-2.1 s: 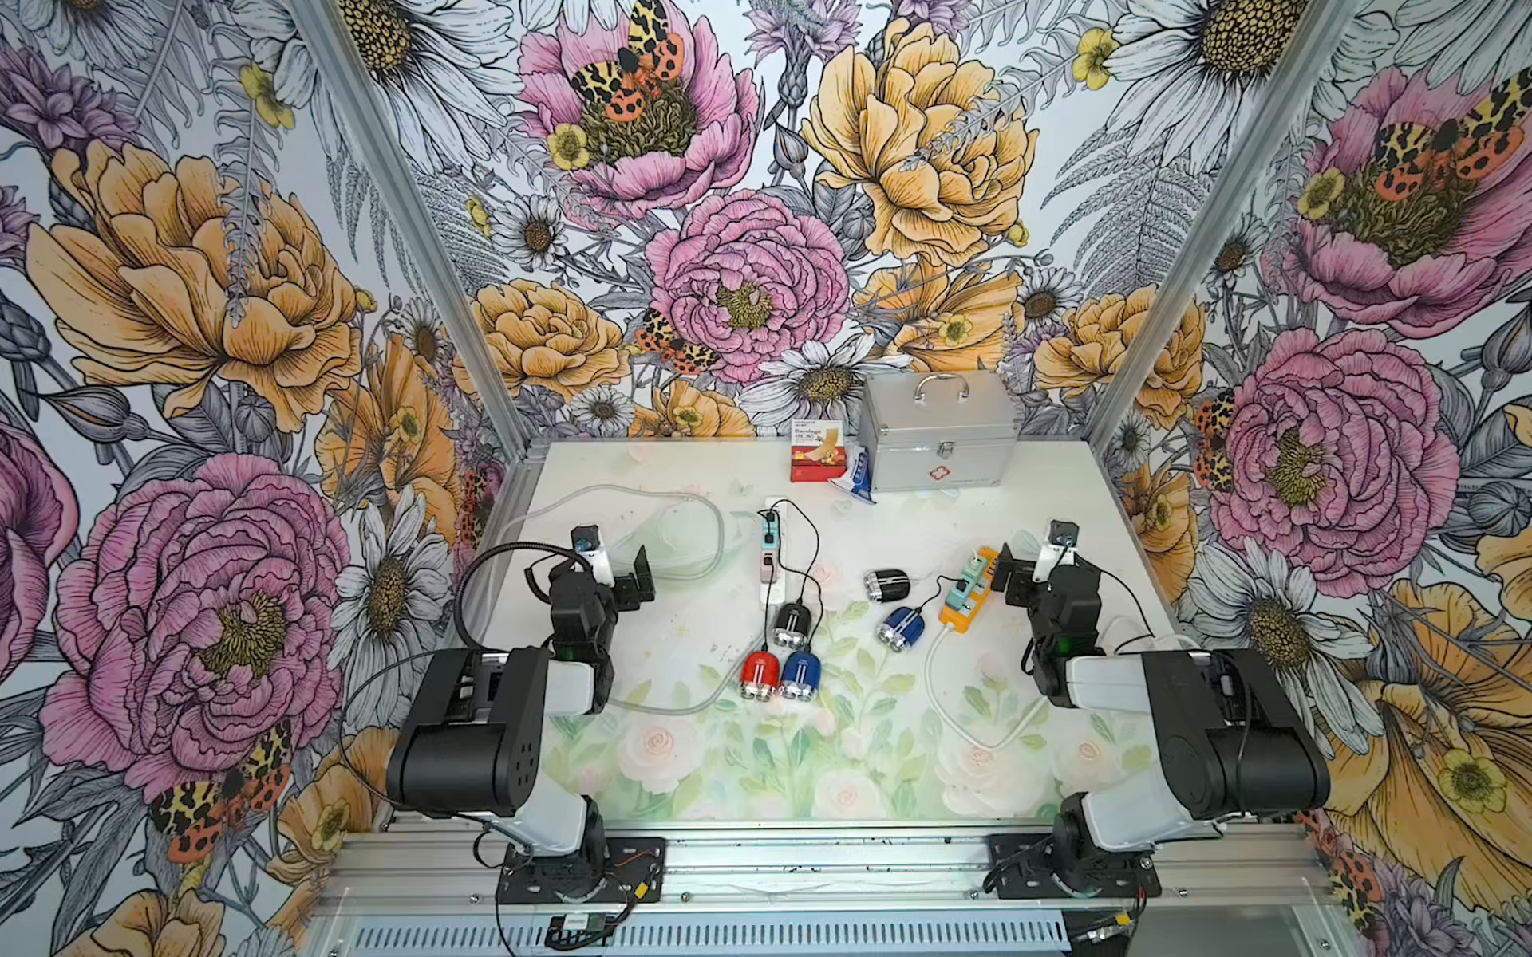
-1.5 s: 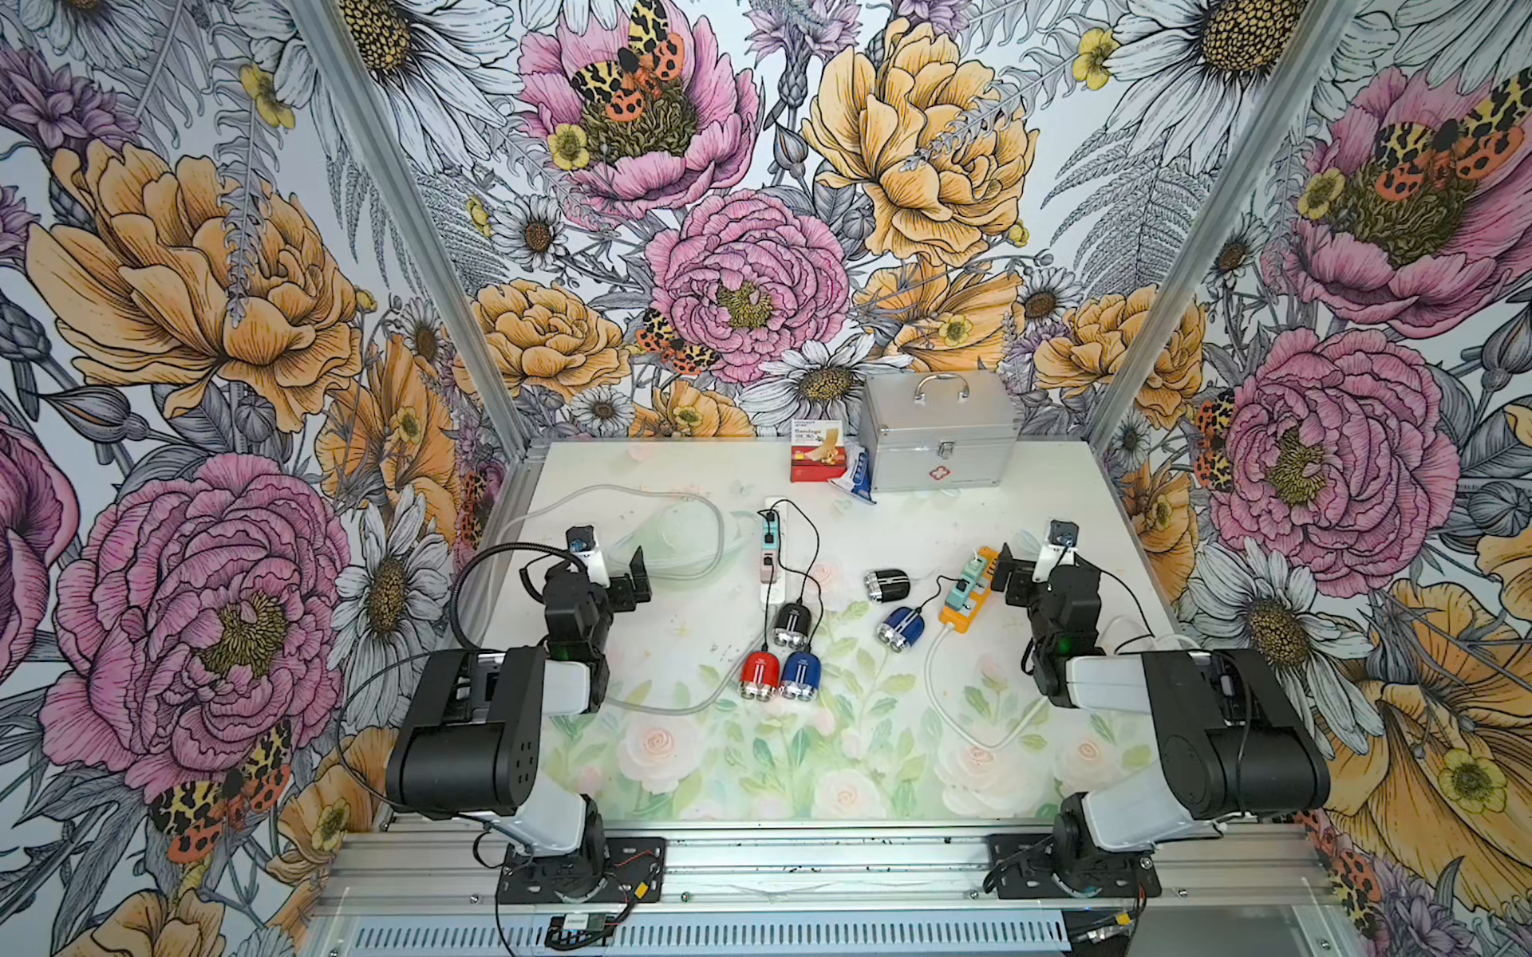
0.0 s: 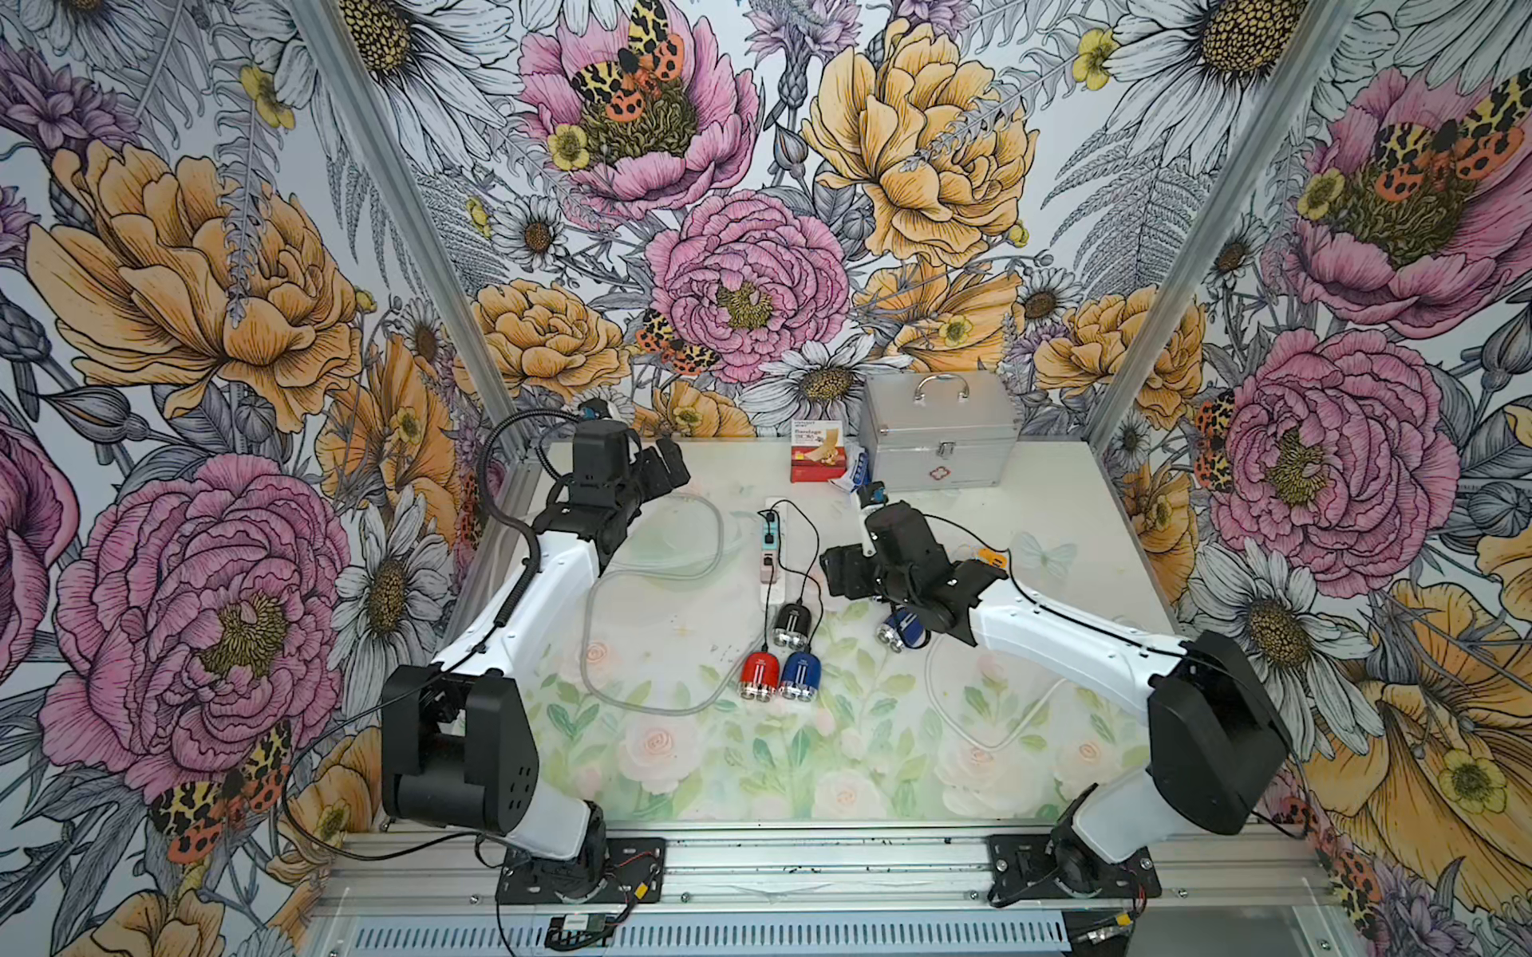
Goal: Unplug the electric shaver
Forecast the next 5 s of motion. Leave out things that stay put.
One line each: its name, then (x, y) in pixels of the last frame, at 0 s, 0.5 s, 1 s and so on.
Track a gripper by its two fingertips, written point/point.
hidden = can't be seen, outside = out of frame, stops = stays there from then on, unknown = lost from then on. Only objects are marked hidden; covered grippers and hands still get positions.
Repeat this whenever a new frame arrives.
red electric shaver: (759, 675) (759, 675) (759, 675) (759, 675) (759, 675) (763, 673) (771, 676) (786, 685) (800, 694) stops
black charging cable: (766, 617) (766, 617) (766, 617) (766, 617) (766, 617) (772, 617) (779, 621) (790, 629) stops
blue electric shaver: (800, 675) (800, 675) (800, 675) (800, 675) (800, 675) (803, 675) (812, 677) (827, 678) (840, 679) stops
black electric shaver: (792, 624) (792, 624) (792, 624) (792, 624) (792, 624) (796, 624) (803, 624) (814, 627) stops
left gripper: (668, 438)/(687, 476) (661, 440)/(682, 476) (649, 442)/(670, 478) (650, 433)/(674, 469) (663, 425)/(685, 463) (667, 423)/(691, 462) (670, 429)/(692, 466) (700, 446)/(719, 473) (730, 467)/(748, 482) (726, 494)/(746, 494) (719, 529)/(743, 513)
right gripper: (823, 555)/(831, 593) (764, 557)/(768, 596) (756, 553)/(760, 590) (754, 555)/(761, 590) (754, 557)/(763, 591) (754, 559)/(766, 589) (756, 566)/(770, 594) (760, 578)/(776, 603) stops

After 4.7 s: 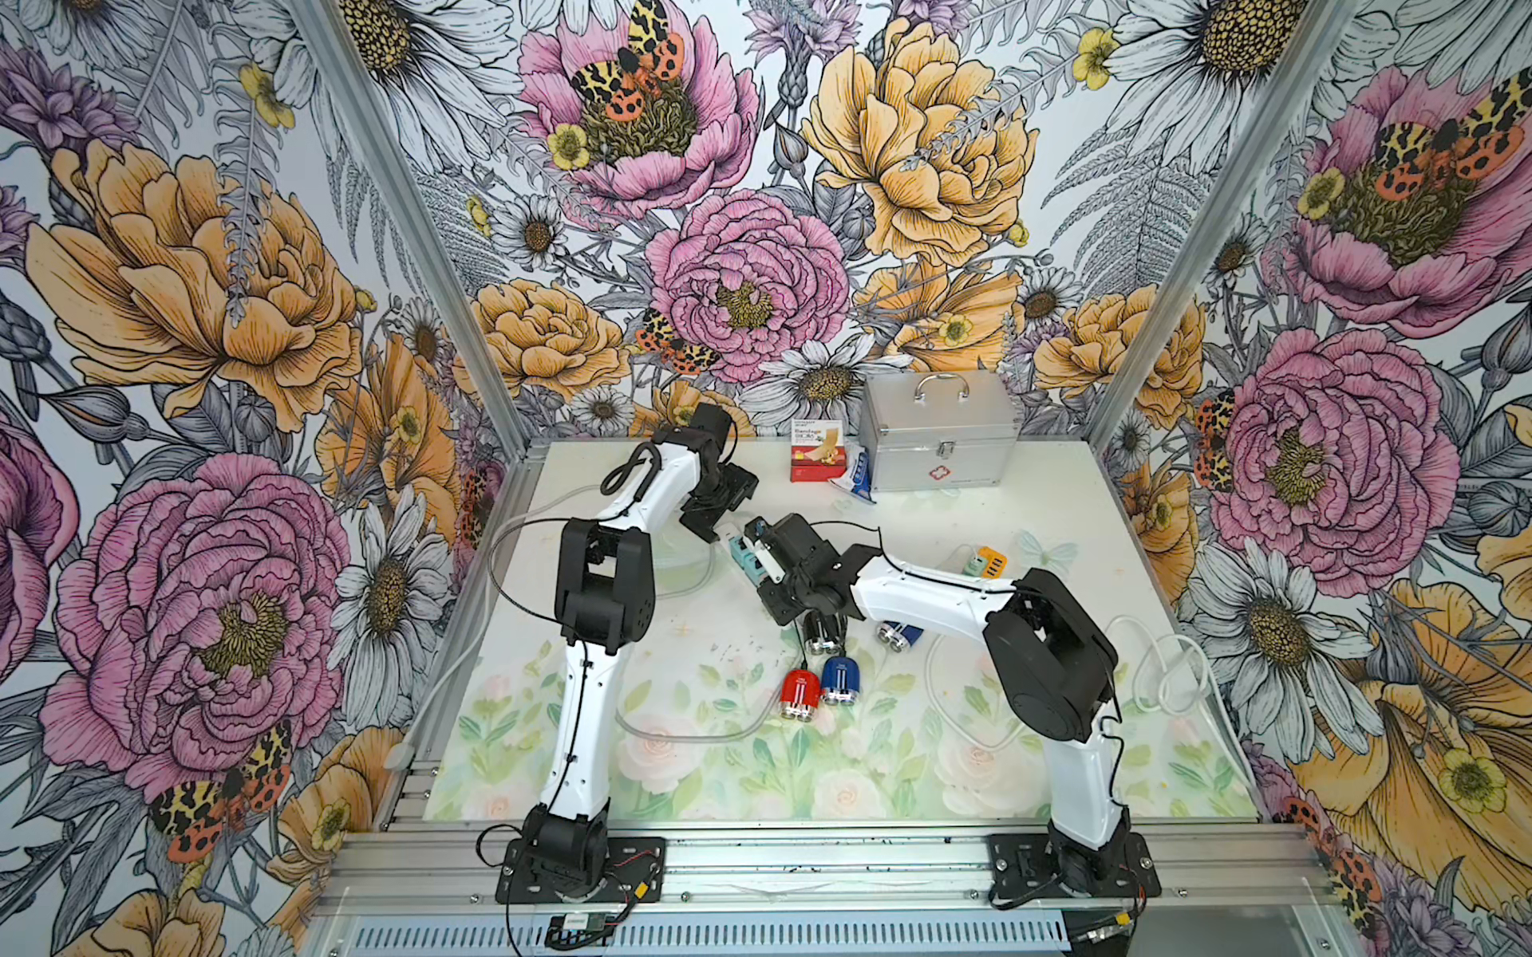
left gripper: (723, 505)/(744, 498) (716, 545)/(742, 524) stops
right gripper: (764, 589)/(780, 612) (764, 589)/(780, 612) (765, 593)/(782, 610) (766, 598)/(783, 608) (766, 598)/(783, 605) (764, 598)/(780, 601) (764, 598)/(780, 596) (768, 600)/(785, 590) (768, 598)/(785, 584) stops

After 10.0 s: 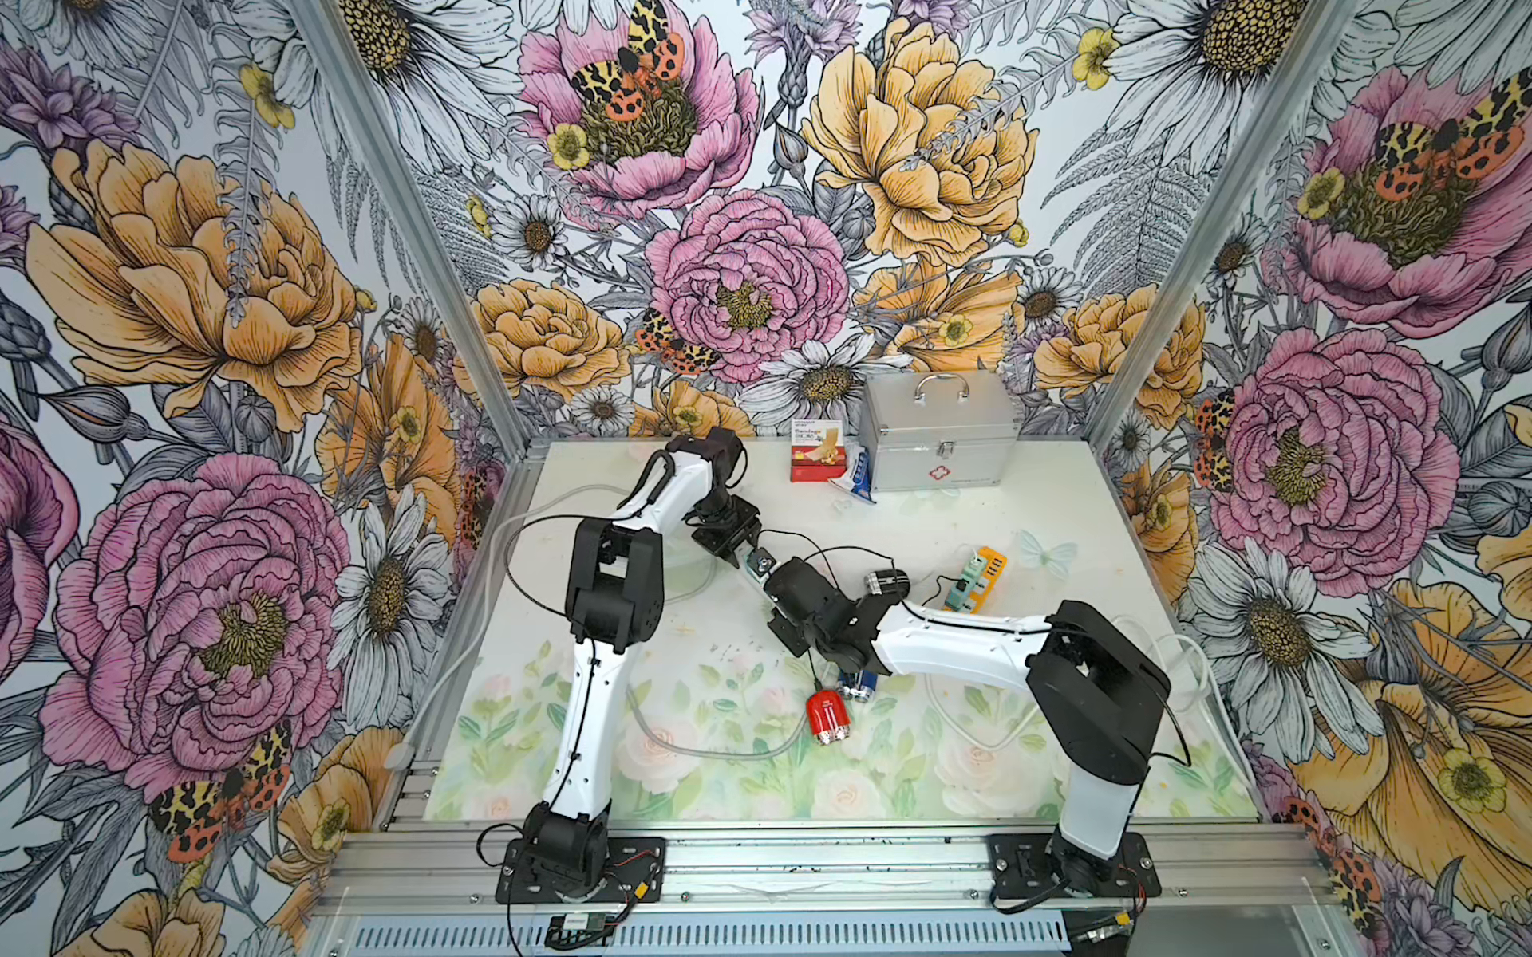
left gripper: (732, 560)/(754, 541) (732, 557)/(754, 538) (731, 556)/(755, 536) (734, 547)/(758, 526) (731, 538)/(759, 512) (723, 519)/(754, 498) (725, 498)/(747, 486) (735, 500)/(752, 536) (761, 537)/(780, 573) stops
right gripper: (768, 624)/(785, 608) (778, 611)/(793, 596) (759, 635)/(775, 617) (763, 650)/(775, 629) (764, 655)/(775, 632) (766, 651)/(773, 624) (785, 644)/(783, 620) (826, 665)/(809, 632) (846, 724)/(825, 688) stops

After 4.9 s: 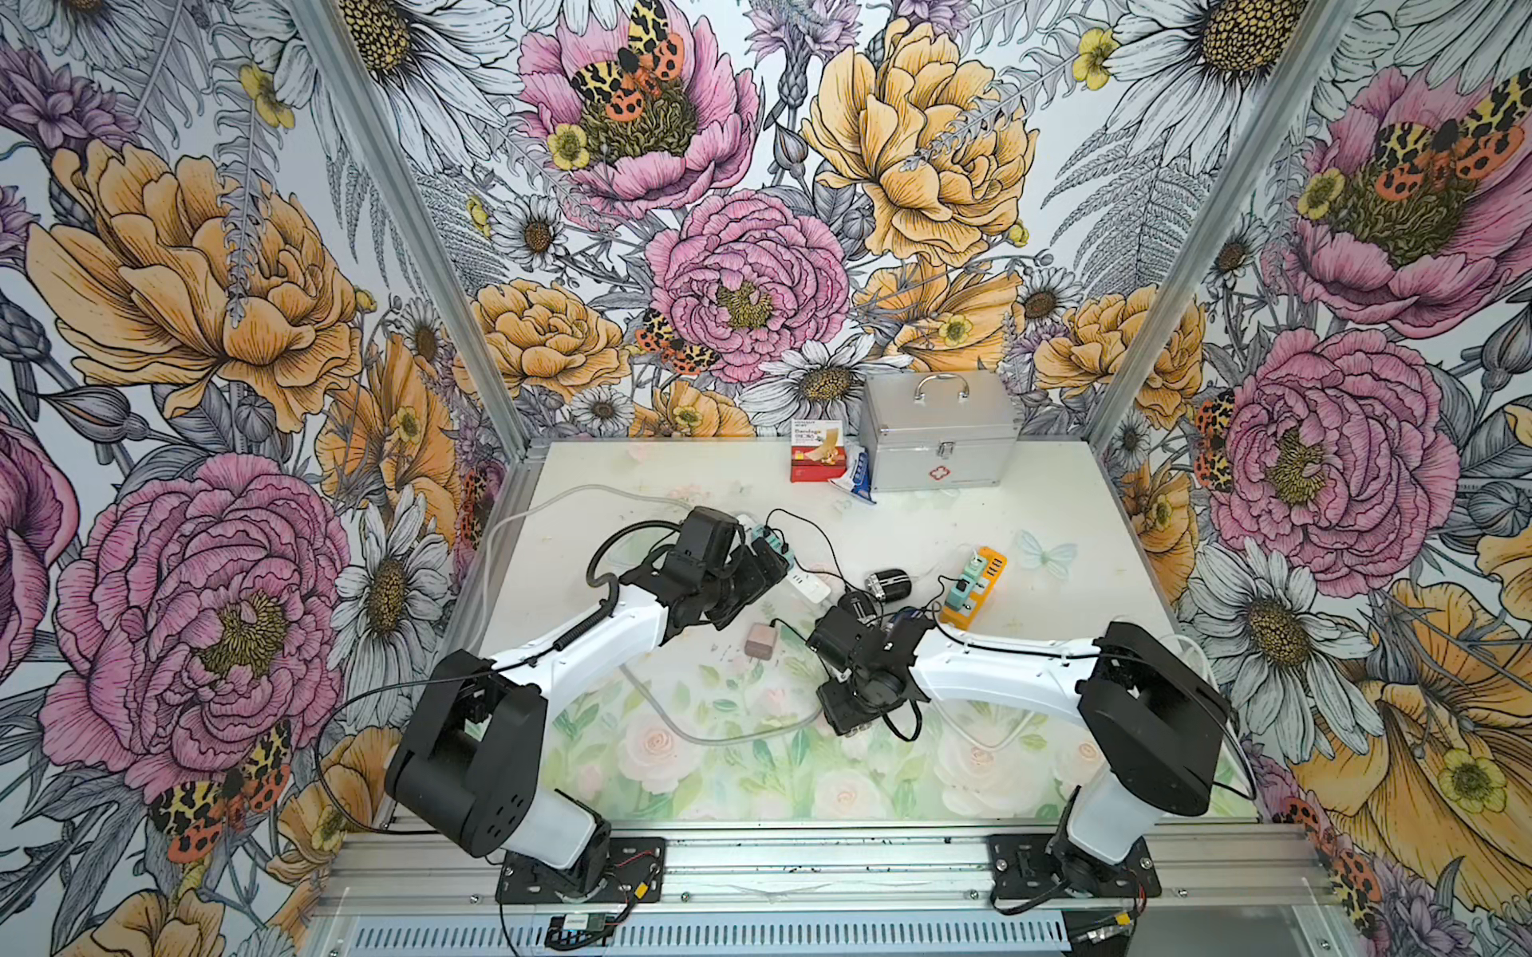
red electric shaver: hidden hidden hidden (826, 706) (828, 696) (828, 691) (838, 702) (849, 682) (819, 614) (749, 586) hidden
left gripper: (768, 538)/(788, 572) (771, 567)/(790, 591) (779, 611)/(795, 610) (788, 634)/(802, 622) (804, 652)/(814, 640) (811, 649)/(823, 637) (815, 642)/(826, 630) (815, 597)/(832, 611) (725, 528)/(753, 551) (627, 530)/(656, 557) (615, 539)/(642, 568)
right gripper: (840, 730)/(819, 691) (845, 737)/(826, 699) (839, 737)/(818, 697) (835, 732)/(814, 694) (837, 722)/(818, 684) (836, 715)/(819, 675) (847, 724)/(830, 684) (860, 706)/(842, 664) (829, 636)/(810, 595) (748, 610)/(733, 569) (724, 610)/(709, 573)

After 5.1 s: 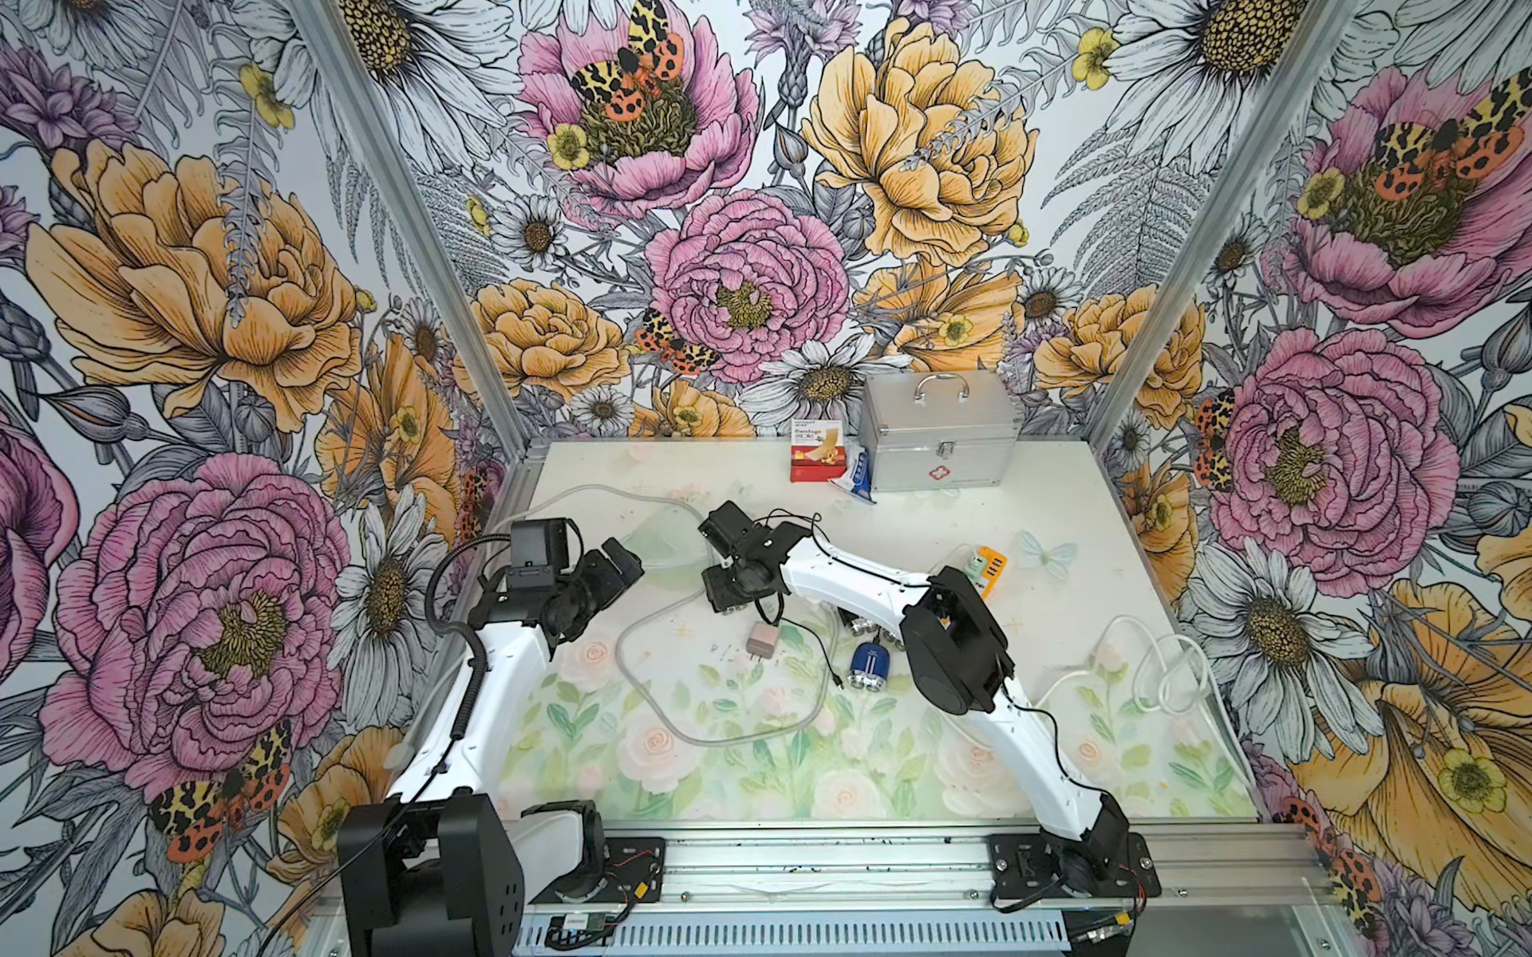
pink plug adapter: (761, 641) (761, 641) (761, 642) (759, 644) (758, 647) (739, 645) (694, 638) (658, 631) stops
black charging cable: (814, 644) (814, 644) (814, 644) (814, 645) (814, 645) (796, 640) (750, 625) (713, 612) stops
left gripper: (615, 541)/(642, 569) (663, 565)/(683, 599) (704, 595)/(718, 632) (720, 612)/(739, 637) (735, 630)/(760, 641) (727, 637)/(755, 638) (682, 627)/(711, 624) (654, 606)/(682, 597) (694, 537)/(720, 518) (720, 502)/(747, 476) (726, 518)/(759, 488)
right gripper: (720, 610)/(706, 574) (724, 602)/(710, 564) (773, 559)/(762, 516) (820, 565)/(813, 522) (867, 571)/(865, 528) (893, 577)/(892, 533) (888, 583)/(883, 539) (881, 590)/(872, 545) (867, 598)/(852, 554) (857, 603)/(839, 561) (852, 603)/(836, 564)

